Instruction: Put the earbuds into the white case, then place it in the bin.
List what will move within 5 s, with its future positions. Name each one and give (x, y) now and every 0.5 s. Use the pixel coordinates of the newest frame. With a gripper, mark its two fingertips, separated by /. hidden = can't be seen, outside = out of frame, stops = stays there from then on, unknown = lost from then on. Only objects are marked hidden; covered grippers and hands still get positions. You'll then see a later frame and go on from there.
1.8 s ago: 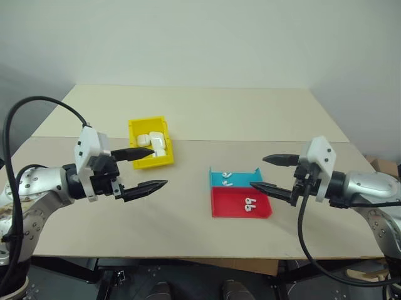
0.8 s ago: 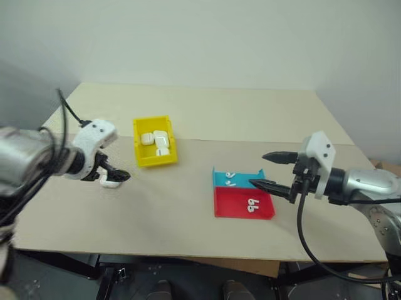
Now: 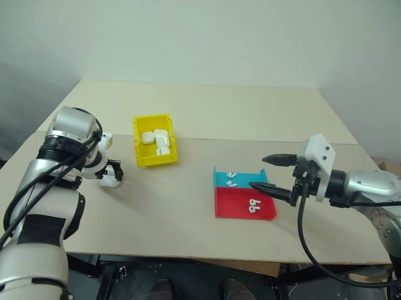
white earbud case: (111, 179) (112, 179) (120, 140) (183, 157) (192, 168) (193, 168) (194, 168) (195, 168) (210, 157) (215, 151) (213, 149)
white earbud: (254, 209) (254, 209) (254, 209) (254, 209) (254, 209) (254, 209) (254, 209) (252, 206) (239, 134) (223, 133) (217, 138)
left gripper: (99, 175)/(120, 179) (103, 178)/(123, 181) (118, 139)/(137, 149) (186, 149)/(194, 175) (201, 158)/(200, 187) (202, 158)/(201, 187) (203, 158)/(202, 187) (203, 158)/(203, 187) (215, 148)/(219, 174) (219, 145)/(224, 168) (217, 143)/(223, 166)
right gripper: (261, 159)/(249, 183) (263, 158)/(250, 184) (266, 157)/(252, 181) (252, 184)/(249, 202) (254, 199)/(251, 214) (254, 201)/(252, 214) (254, 204)/(252, 213) (252, 202)/(251, 209) (238, 131)/(233, 137) (222, 130)/(217, 137) (222, 131)/(216, 141)

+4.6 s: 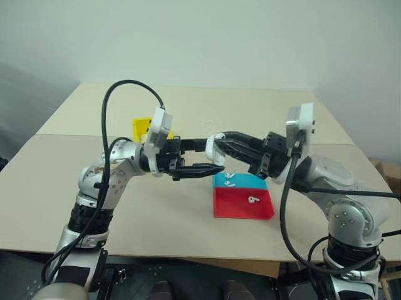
white earbud case: (216, 151) (212, 149) (209, 147) (193, 149) (184, 152) (175, 155) (171, 156) stops
white earbud: (219, 137) (217, 139) (214, 140) (197, 144) (188, 147) (180, 150) (176, 150) stops
left gripper: (219, 144)/(225, 167) (216, 143)/(222, 165) (213, 141)/(219, 163) (197, 142)/(203, 164) (188, 145)/(195, 168) (180, 148)/(187, 171) (176, 148)/(183, 172) stops
right gripper: (219, 134)/(214, 141) (223, 131)/(216, 141) (226, 127)/(219, 141) (239, 126)/(233, 138) (234, 145)/(230, 155) (229, 164)/(228, 172) (226, 171)/(225, 179) (224, 172)/(224, 179) (223, 173)/(223, 179) (222, 169)/(223, 177) (221, 171)/(223, 181)

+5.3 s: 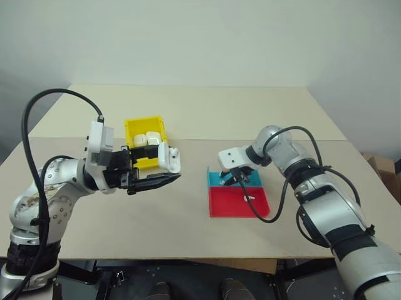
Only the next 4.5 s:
white earbud case: (169, 157) (169, 160) (169, 162) (171, 159) (189, 150) (201, 145) (199, 147) (199, 149) hidden (156, 109)
white earbud: (174, 152) (174, 154) (173, 156) (176, 154) (194, 145) (206, 140) (204, 143) (202, 144) hidden hidden
white earbud: (224, 183) (223, 183) (223, 183) (228, 169) (216, 153) (205, 149) (204, 152) (203, 152) hidden hidden
left gripper: (174, 150)/(181, 174) (173, 152)/(181, 177) (172, 154)/(180, 179) (175, 151)/(183, 176) (193, 144)/(199, 167) (204, 140)/(210, 162) (203, 142)/(209, 163) (205, 142)/(212, 160) (200, 133)/(212, 149) (148, 110)/(164, 112)
right gripper: (221, 176)/(223, 186) (220, 178)/(222, 186) (220, 180)/(222, 186) (227, 165)/(226, 172) (217, 147)/(213, 153) (206, 141)/(201, 150) (210, 146)/(205, 157) (213, 148)/(211, 155) (206, 143)/(205, 146) (227, 130)/(226, 133)

